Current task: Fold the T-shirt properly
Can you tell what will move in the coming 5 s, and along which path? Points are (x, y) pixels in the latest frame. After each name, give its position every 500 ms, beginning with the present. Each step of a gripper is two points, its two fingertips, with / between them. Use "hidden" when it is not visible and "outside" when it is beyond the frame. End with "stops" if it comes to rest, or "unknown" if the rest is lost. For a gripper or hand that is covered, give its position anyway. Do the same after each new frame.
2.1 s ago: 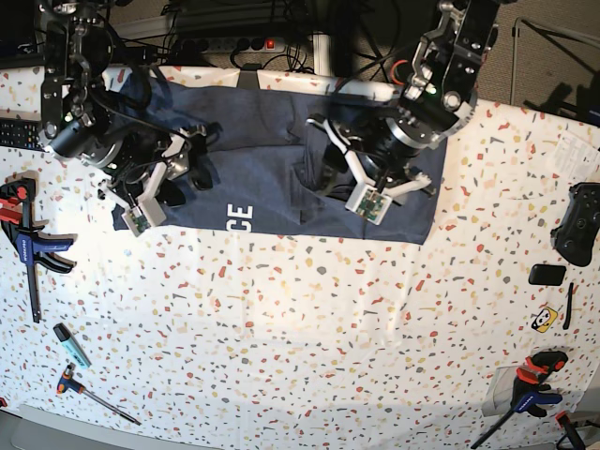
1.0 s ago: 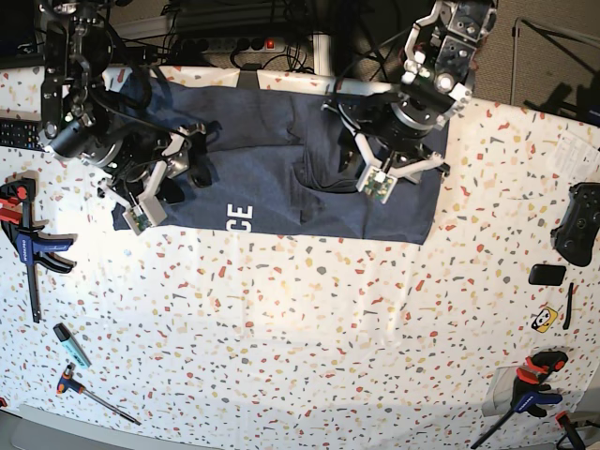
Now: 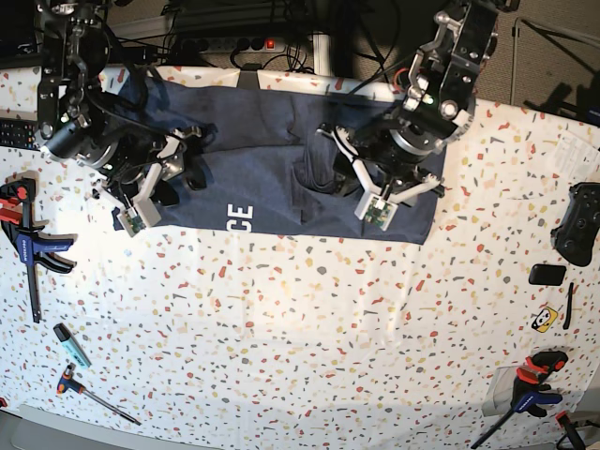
navy T-shirt with white lettering: (277, 161) (277, 161) (277, 161) (277, 161) (277, 161) (277, 161) (277, 161) (277, 161) (272, 160) (263, 159) (262, 158)
robot's left gripper: (360, 206)/(336, 194) (362, 179)/(337, 168) (359, 185)/(335, 175) (315, 196)/(291, 183) (317, 215)/(294, 203) (275, 233)/(252, 218) (352, 243)/(326, 228) (354, 205)/(330, 195) (329, 222)/(306, 211) (313, 235)/(289, 224) (396, 250)/(371, 240)
robot's right gripper: (210, 191)/(188, 208) (210, 190)/(188, 207) (209, 189)/(187, 205) (209, 188)/(187, 204) (208, 185)/(186, 202) (208, 185)/(186, 202) (208, 185)/(186, 201) (208, 185)/(186, 201) (208, 184)/(186, 201) (208, 184)/(186, 200) (136, 186)/(115, 197)

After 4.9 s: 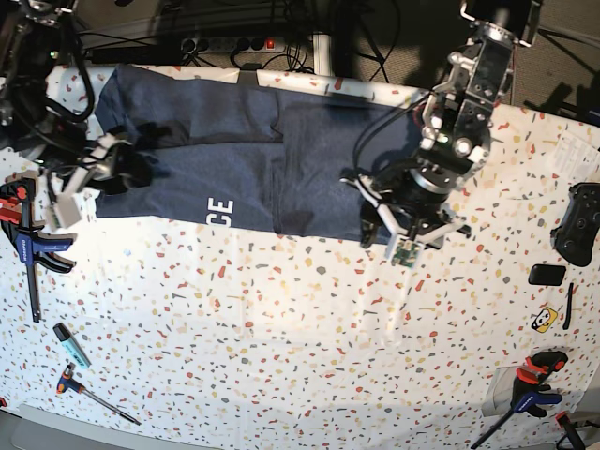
navy T-shirt with white lettering: (262, 158) (262, 158) (262, 158) (262, 158) (262, 158) (263, 159) (260, 160) (247, 165) (289, 165) (313, 168) (337, 171)
robot's left gripper: (387, 254)/(361, 243) (456, 219)/(432, 214) (465, 197)/(442, 192) (465, 197)/(442, 192) (466, 197)/(443, 192) (465, 197)/(442, 192) (465, 196)/(442, 192) (456, 173)/(434, 167) (428, 165)/(406, 156) stops
robot's right gripper: (150, 190)/(129, 201) (121, 152)/(101, 159) (116, 154)/(99, 155) (115, 159)/(98, 160) (144, 159)/(130, 159) (143, 159)/(134, 159) (139, 166)/(138, 166) (121, 197)/(120, 197) (261, 192)/(260, 193) (378, 197)/(377, 198) (431, 200)/(426, 205)

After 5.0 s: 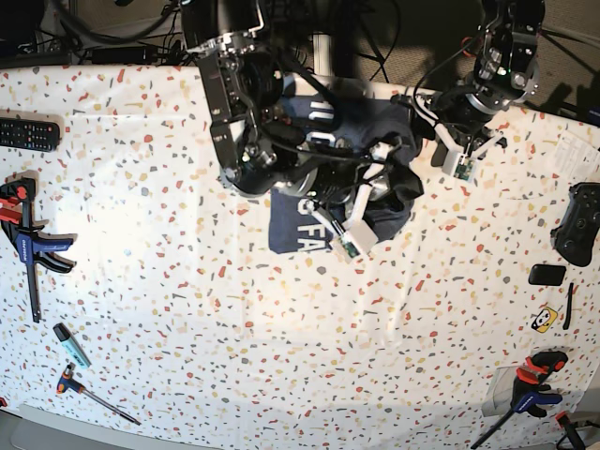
robot's left gripper: (428, 164)/(406, 155) (468, 165)/(447, 156) (480, 195)/(456, 185) (403, 179)/(378, 163) (383, 164)/(358, 148) (398, 139)/(397, 139) (439, 152)/(428, 148) (401, 151)/(373, 138) (389, 165)/(363, 154) (383, 155)/(381, 154) (453, 166)/(451, 166)
robot's right gripper: (433, 198)/(423, 208) (467, 202)/(449, 224) (383, 243)/(364, 262) (252, 251)/(232, 263) (245, 246)/(225, 257) (246, 247)/(226, 258) stops

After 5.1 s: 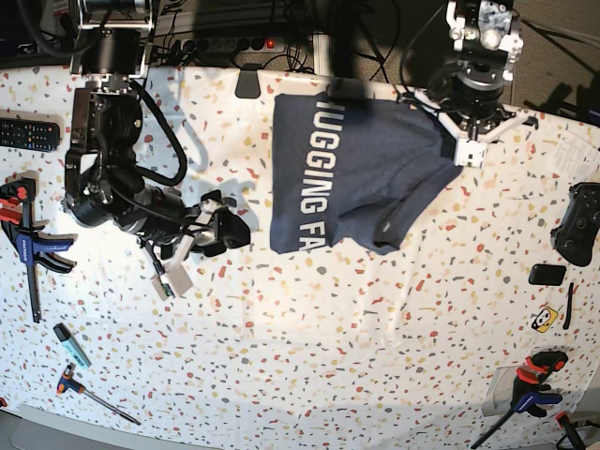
navy T-shirt with white lettering: (352, 169) (370, 169) (368, 175) (362, 183) (355, 191) (332, 203) (319, 210) stops
robot's left gripper: (462, 160)/(459, 159) (501, 153)/(474, 151) (472, 150)/(472, 150) (428, 112)/(428, 112) (400, 182)/(400, 182) (362, 235)/(362, 235) (407, 249)/(407, 249) (481, 167)/(481, 167) (534, 45)/(534, 45) outside outside
robot's right gripper: (250, 247)/(231, 259) (254, 249)/(235, 261) (311, 248)/(311, 248) (323, 244)/(323, 244) (287, 211)/(287, 211) (277, 183)/(277, 183) (202, 229)/(202, 229) (151, 139)/(151, 139) (151, 5)/(151, 5) outside outside

